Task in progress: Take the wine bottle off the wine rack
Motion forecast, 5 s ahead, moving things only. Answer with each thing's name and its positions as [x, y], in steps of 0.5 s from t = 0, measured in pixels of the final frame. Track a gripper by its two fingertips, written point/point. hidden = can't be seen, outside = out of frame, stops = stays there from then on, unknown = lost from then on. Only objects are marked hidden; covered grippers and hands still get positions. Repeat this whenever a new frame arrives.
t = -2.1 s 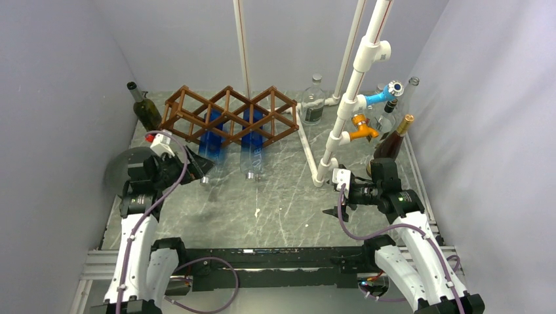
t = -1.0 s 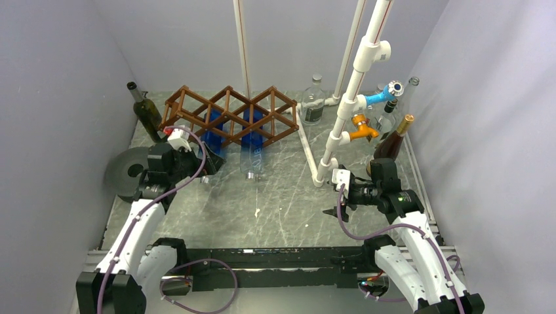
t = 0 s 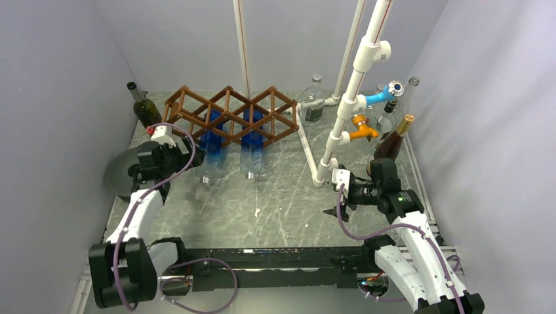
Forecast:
blue square glass bottle: [210, 144] [210, 144] [210, 144] [210, 144] [210, 144] [209, 156] [208, 169] [208, 177] [211, 184] [220, 183] [245, 193]
robot's left gripper: [186, 157]/[205, 152] [197, 162]/[212, 155] [206, 162]/[218, 155] [210, 163]/[220, 156] [212, 162]/[219, 157] [210, 174]/[218, 168] [210, 186]/[218, 180] [211, 196]/[219, 189] [212, 201]/[220, 195] [218, 202]/[226, 199] [233, 214]/[242, 213]

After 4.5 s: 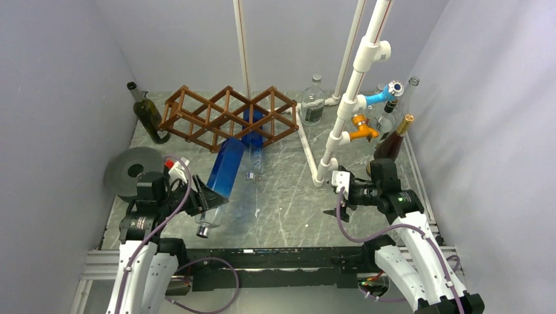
blue square glass bottle: [222, 183] [247, 193] [272, 204] [286, 209] [291, 212] [296, 214] [297, 214] [300, 215] [303, 214] [305, 210] [306, 203]
robot's left gripper: [219, 203]/[227, 199] [235, 217]/[244, 216] [261, 223]/[272, 226] [275, 225]/[286, 225] [283, 224]/[295, 224] [286, 227]/[297, 226] [286, 225]/[298, 224] [282, 209]/[295, 210] [271, 195]/[282, 200] [241, 172]/[249, 191] [250, 180]/[258, 199]
robot's right gripper: [324, 211]/[327, 183] [326, 212]/[326, 182] [326, 220]/[322, 188] [317, 214]/[311, 184] [307, 218]/[299, 190] [306, 218]/[300, 200] [307, 217]/[301, 199] [310, 221]/[305, 203] [312, 224]/[307, 206] [312, 222]/[309, 204] [311, 217]/[310, 199]

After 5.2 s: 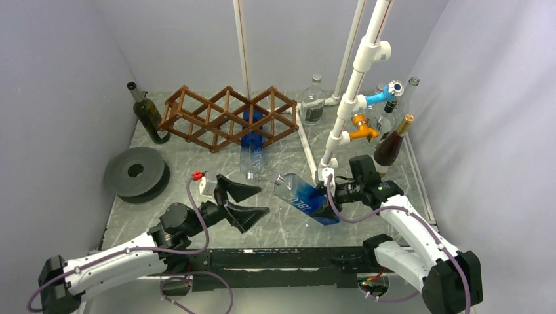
blue square glass bottle: [306, 200] [307, 196] [308, 193] [308, 193] [308, 193] [308, 193] [305, 195] [287, 192] [262, 188] [238, 182] [209, 167]
robot's left gripper: [261, 189]/[269, 208] [279, 192]/[296, 207] [282, 185]/[306, 184] [274, 182]/[298, 177] [280, 172]/[300, 166] [285, 171]/[300, 167] [287, 172]/[303, 171] [273, 169]/[291, 172] [253, 166]/[270, 174] [230, 157]/[247, 164] [199, 145]/[219, 149]

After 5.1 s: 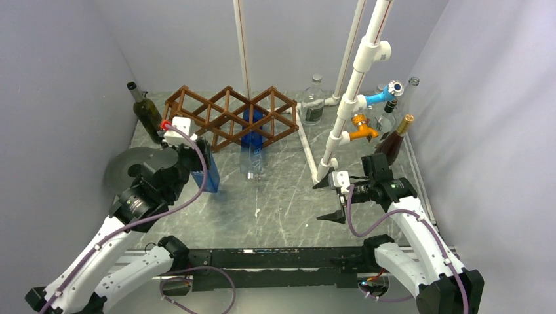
blue square glass bottle: [200, 161] [184, 154] [177, 150] stops
robot's left gripper: [189, 141]/[209, 143] [171, 132]/[191, 131] [159, 129]/[177, 125] [153, 127]/[171, 122] [153, 126]/[171, 122] [146, 122]/[172, 115] [143, 117]/[172, 111] [156, 125]/[183, 122] [183, 138]/[205, 138] [218, 155]/[238, 159] [228, 166]/[248, 168]

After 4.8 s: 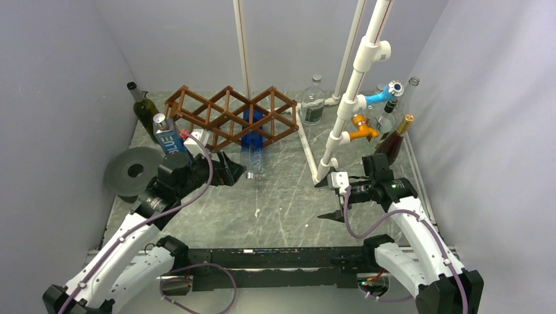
blue square glass bottle: [252, 143] [252, 143] [252, 143] [252, 143] [252, 143] [252, 143] [252, 143] [251, 144] [247, 154] [242, 165] [241, 174]
robot's left gripper: [225, 165]/[245, 167] [230, 168]/[251, 168] [234, 164]/[254, 162] [234, 164]/[255, 163] [236, 158]/[257, 155] [242, 158]/[259, 154] [246, 158]/[261, 154] [250, 158]/[261, 154] [246, 165]/[257, 162] [238, 181]/[250, 179] [235, 192]/[247, 190]

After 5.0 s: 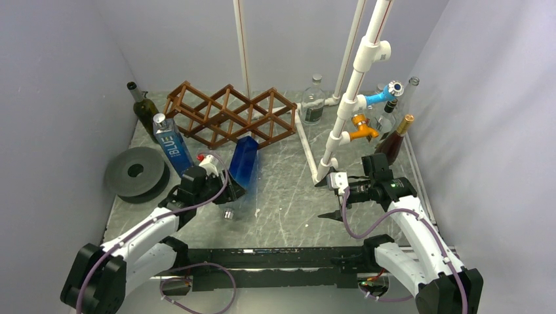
blue square glass bottle: [241, 174] [244, 185] [253, 198] [267, 209] [279, 213] [287, 214] [292, 215] [294, 215] [296, 214] [299, 213] [302, 216]
robot's left gripper: [235, 193]/[246, 191] [238, 203]/[249, 202] [244, 216]/[254, 216] [255, 224]/[266, 224] [267, 228]/[276, 228] [275, 229]/[285, 229] [281, 229]/[290, 227] [284, 230]/[293, 228] [285, 227]/[295, 226] [284, 216]/[292, 218] [279, 201]/[284, 206]
robot's right gripper: [318, 215]/[315, 187] [319, 218]/[315, 189] [320, 221]/[315, 191] [318, 223]/[309, 194] [309, 226]/[297, 199] [304, 222]/[294, 195] [304, 224]/[295, 202] [304, 222]/[297, 204] [306, 221]/[300, 203] [309, 220]/[304, 202] [313, 224]/[307, 206]

